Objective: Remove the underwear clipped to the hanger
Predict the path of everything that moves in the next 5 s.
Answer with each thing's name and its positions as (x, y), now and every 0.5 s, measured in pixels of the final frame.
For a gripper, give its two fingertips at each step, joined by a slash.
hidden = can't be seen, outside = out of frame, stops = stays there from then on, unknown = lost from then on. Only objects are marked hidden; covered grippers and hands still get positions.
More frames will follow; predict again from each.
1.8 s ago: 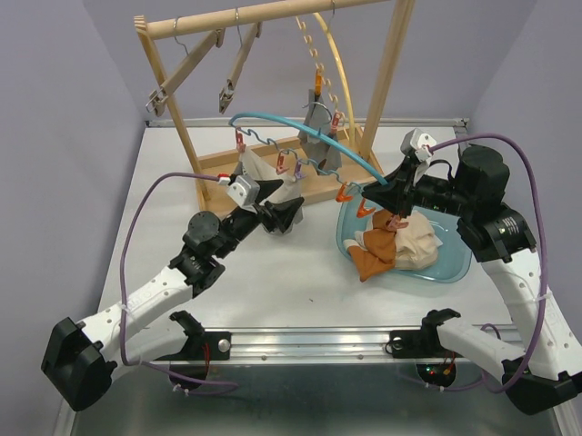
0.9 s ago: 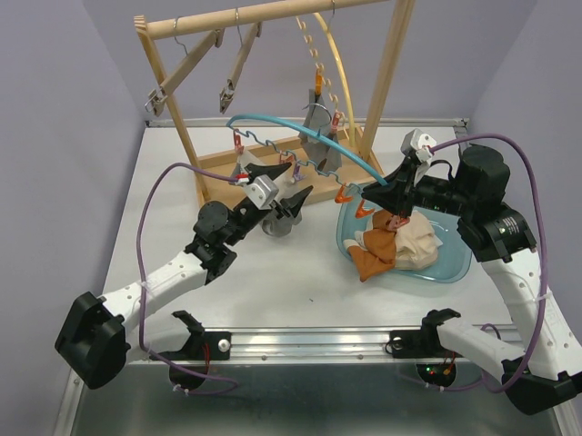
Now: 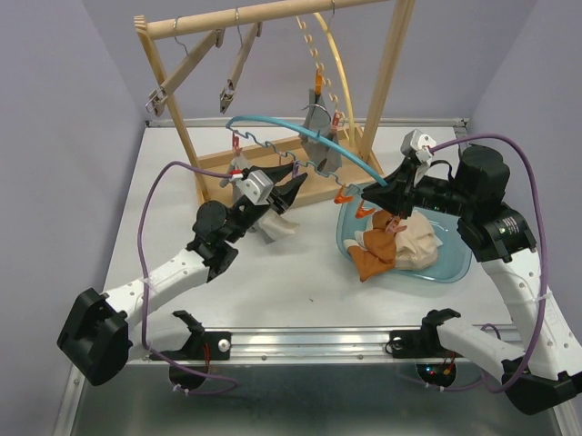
blue clip hanger: (310, 154) (312, 154) (327, 176) (336, 190) (334, 201) (333, 208) (333, 209) (334, 201) (346, 154) (351, 96) (347, 74)
grey and cream underwear: (261, 203) (259, 203) (266, 213) (266, 220) (266, 223) (266, 225) stops
robot's left gripper: (297, 163)/(306, 172) (274, 171)/(295, 192) (242, 187)/(265, 201) (241, 197)/(265, 211) (244, 188)/(269, 205) (254, 191)/(274, 208) (264, 194)/(269, 199) (250, 186)/(276, 207) (236, 188)/(264, 202) (208, 182)/(240, 193) (198, 200)/(230, 208)
robot's right gripper: (361, 192)/(363, 189) (364, 193)/(365, 190) (376, 208)/(377, 204) (392, 223)/(394, 219) (391, 231)/(392, 227) (391, 236)/(392, 231) (391, 238)/(392, 233) (392, 232)/(394, 227) (394, 189)/(396, 186) (391, 130)/(394, 127) (378, 114)/(381, 112)

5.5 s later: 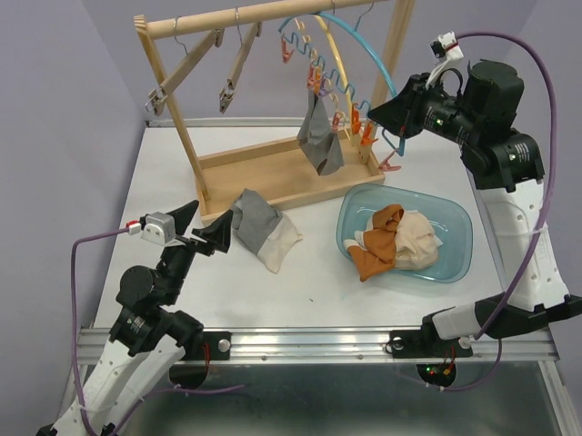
blue clip hanger: (341, 66) (327, 67) (319, 67) (320, 69) (312, 70) (284, 77) (277, 76) (268, 79) (264, 84) (263, 87) (248, 88)
robot's right gripper: (370, 110)/(373, 110) (353, 108)/(355, 107) (342, 107)/(345, 106) (345, 111)/(347, 110) (341, 110)/(343, 110) (308, 109)/(310, 109) (301, 110)/(304, 109) (286, 119)/(290, 117) (295, 124)/(319, 107) (324, 153)/(351, 120) (350, 203)/(367, 159)

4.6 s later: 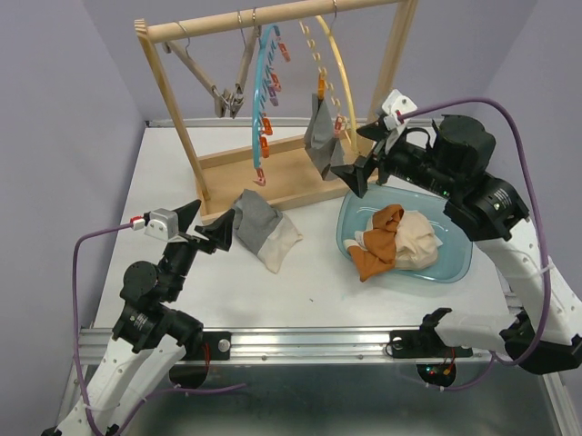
blue clip hanger: (263, 88) (250, 88) (256, 88) (255, 87) (260, 87) (264, 87) (270, 88) stops
grey and cream underwear: (266, 229) (266, 229) (266, 229) (265, 229) (264, 229) (263, 228) (260, 227) (272, 243) (311, 280) (373, 236) (396, 222)
robot's left gripper: (200, 199)/(232, 208) (200, 199)/(232, 208) (199, 199)/(231, 207) (199, 200)/(231, 207) (192, 202)/(224, 208) stops
robot's right gripper: (331, 165)/(356, 129) (348, 217)/(360, 173) (334, 247)/(331, 207) (305, 265)/(302, 229) (291, 269)/(292, 236) (279, 269)/(286, 240) (269, 263)/(279, 238) (284, 260)/(284, 260) (330, 262)/(330, 262) (398, 216)/(398, 215) (425, 201)/(426, 200)

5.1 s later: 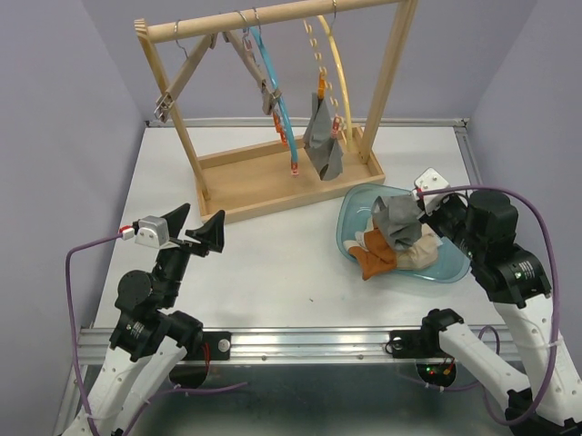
grey and cream underwear: (399, 221) (394, 229) (393, 233) (396, 239) (400, 238) stops
robot's right gripper: (428, 199)/(429, 199) (417, 218)/(417, 218) (403, 227)/(403, 226) (395, 253)/(405, 239) (398, 236)/(419, 210) (383, 212)/(406, 184) (363, 190)/(381, 161) (331, 164)/(352, 135) (329, 114)/(358, 95) (327, 103)/(344, 95) (335, 91)/(339, 90)

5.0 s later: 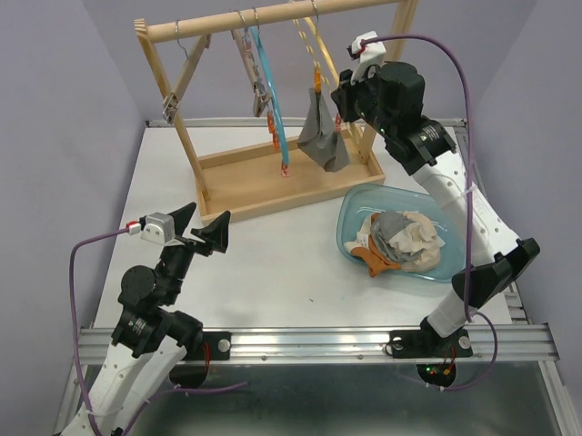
yellow clip hanger: (327, 72) (328, 77) (332, 77) (319, 75) (314, 77) (315, 78) (315, 79) (319, 83) (332, 112) (359, 156) (358, 195)
grey underwear: (322, 137) (322, 146) (327, 151) (312, 138) (309, 138) (313, 141) (305, 149) (312, 159) (328, 188) (346, 217) (346, 236)
robot's left gripper: (195, 202)/(228, 209) (196, 202)/(228, 210) (196, 202)/(229, 210) (197, 202)/(229, 210) (197, 202)/(229, 210) (197, 202)/(229, 210) (197, 202)/(229, 210) (197, 202)/(229, 210) (210, 204)/(240, 215) (219, 203)/(248, 220) (236, 207)/(261, 230)
robot's right gripper: (335, 91)/(339, 90) (330, 88)/(334, 86) (335, 85)/(339, 83) (335, 93)/(344, 88) (331, 97)/(345, 89) (334, 95)/(337, 93) (331, 93)/(335, 91) (342, 96)/(346, 94) (360, 141)/(363, 139) (394, 180)/(398, 178) (397, 216)/(400, 213)

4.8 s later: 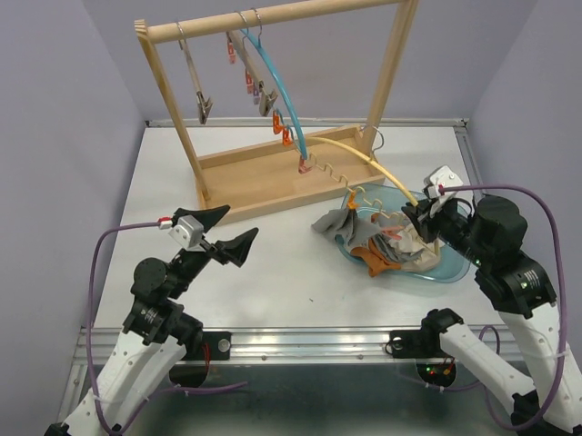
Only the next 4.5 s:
blue clip hanger: (273, 87) (270, 88) (266, 89) (262, 88) (258, 88) stops
yellow clip hanger: (366, 183) (346, 212) (330, 222) (324, 218) (321, 216) (318, 209) (312, 199) (307, 194) stops
grey underwear: (350, 229) (341, 247) (337, 254) (335, 254) (335, 253) (331, 251) (326, 248) stops
robot's left gripper: (230, 206)/(257, 226) (242, 212)/(264, 234) (252, 219)/(270, 236) (261, 221)/(280, 233) (275, 221)/(295, 234) (275, 225)/(296, 240) (279, 232)/(298, 249) (283, 228)/(304, 245) (287, 222)/(309, 237) (291, 219)/(312, 230)
robot's right gripper: (402, 205)/(405, 202) (386, 226)/(388, 223) (366, 230)/(367, 227) (361, 226)/(363, 223) (361, 224)/(362, 221) (360, 222)/(361, 219) (354, 209)/(355, 206) (348, 205)/(349, 202) stops

